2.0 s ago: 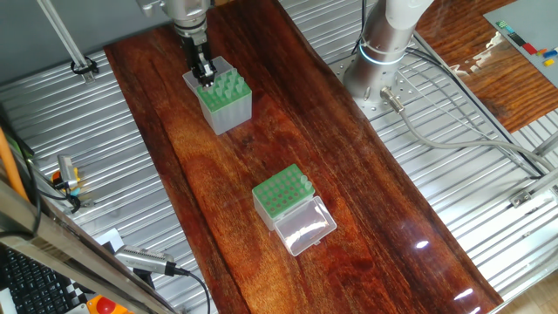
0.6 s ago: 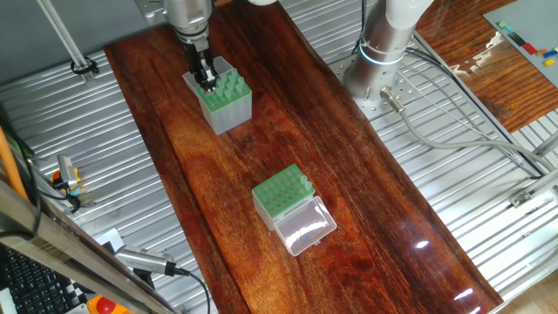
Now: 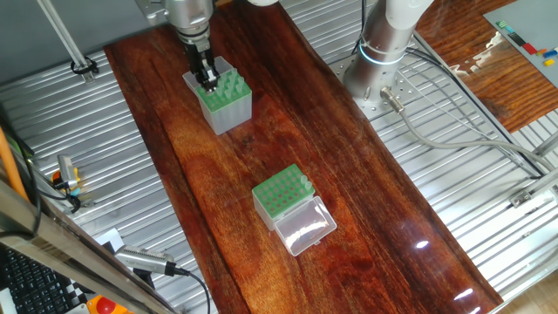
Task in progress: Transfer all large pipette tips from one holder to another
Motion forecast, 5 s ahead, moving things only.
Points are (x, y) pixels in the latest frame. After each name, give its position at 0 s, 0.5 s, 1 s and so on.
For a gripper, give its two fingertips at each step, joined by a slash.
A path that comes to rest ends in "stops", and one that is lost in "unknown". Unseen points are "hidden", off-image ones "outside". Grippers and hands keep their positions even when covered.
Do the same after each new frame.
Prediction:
large clear pipette tip: (213, 100) (213, 100) (212, 100) (211, 98) (210, 92) (209, 87) (207, 82) (206, 79) (205, 77) (204, 73) (204, 72)
gripper: (209, 92)/(206, 88) (210, 93)/(207, 88) (209, 92)/(207, 89) (206, 90)/(204, 88) (205, 83)/(203, 81) (206, 76)/(204, 74) (203, 72)/(201, 69) (201, 69)/(199, 66) (201, 66)/(199, 64) (199, 59)/(197, 57) (199, 57)/(197, 55)

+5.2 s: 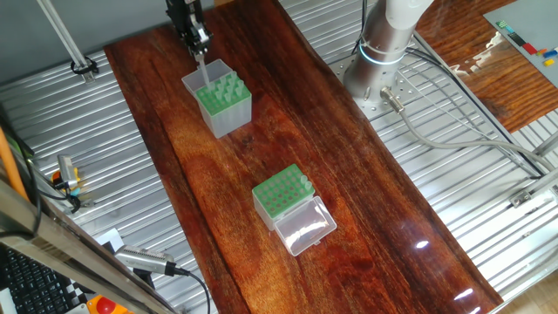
large clear pipette tip: (204, 72) (208, 76) (225, 101) (236, 116) (254, 131) (262, 138) (271, 142) (285, 147) (287, 149) (292, 153) (297, 156)
gripper: (199, 58)/(197, 55) (204, 66)/(201, 64) (225, 93)/(223, 90) (228, 98)/(226, 95) (252, 116)/(249, 114) (259, 123)/(256, 121) (274, 130)/(271, 127) (284, 136)/(281, 133) (288, 138)/(285, 135) (299, 143)/(296, 140) (301, 143)/(297, 141)

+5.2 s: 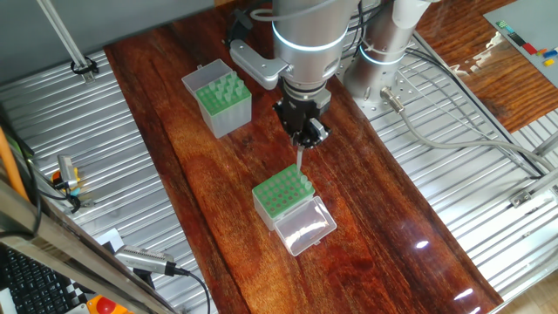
large clear pipette tip: (299, 158) (300, 159) (301, 161) (299, 165) (298, 169) (296, 174) (294, 179) stops
gripper: (300, 145)/(297, 143) (300, 146)/(297, 143) (301, 148)/(298, 145) (301, 151)/(298, 148) (299, 156)/(296, 154) (297, 160)/(294, 158) (296, 163)/(293, 160) (296, 161)/(290, 156) (296, 155)/(290, 149) (296, 154)/(290, 149) (285, 145)/(279, 140)

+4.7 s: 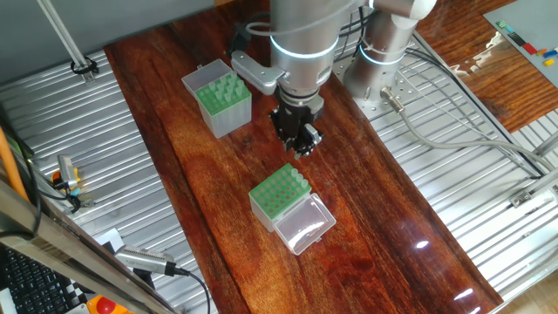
gripper: (297, 154)/(290, 149) (275, 131)/(269, 126) (267, 123)/(265, 122) (268, 122)/(266, 121) (268, 122)/(266, 121) (268, 122)/(266, 121) (270, 124)/(264, 119) (269, 124)/(264, 119) (269, 124)/(264, 119) (264, 121)/(261, 116) (248, 106)/(248, 106)

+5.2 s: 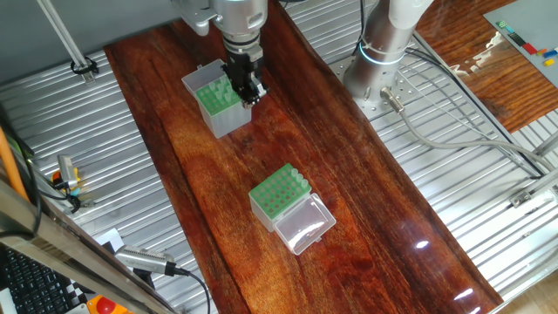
gripper: (247, 105)/(247, 105) (247, 106)/(246, 105) (230, 86)/(226, 81) (227, 84)/(223, 80) (221, 83)/(217, 78) (213, 84)/(210, 79) (213, 85)/(210, 80) (214, 92)/(211, 87) (217, 93)/(214, 88) (216, 94)/(213, 89) (217, 99)/(214, 94)

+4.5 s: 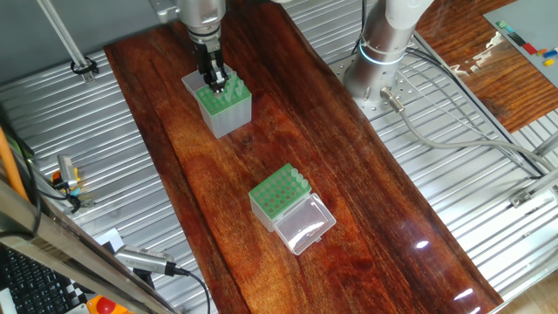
large clear pipette tip: (221, 106) (221, 106) (221, 106) (221, 106) (222, 105) (222, 105) (222, 104) (222, 101) (220, 94) (218, 86) (218, 84)
gripper: (217, 95)/(214, 90) (217, 99)/(214, 94) (217, 97)/(214, 92) (217, 99)/(214, 93) (219, 98)/(216, 93) (219, 98)/(216, 93) (218, 96)/(217, 93) (217, 89)/(216, 86) (214, 79)/(212, 76) (215, 73)/(213, 70) (215, 73)/(213, 70)

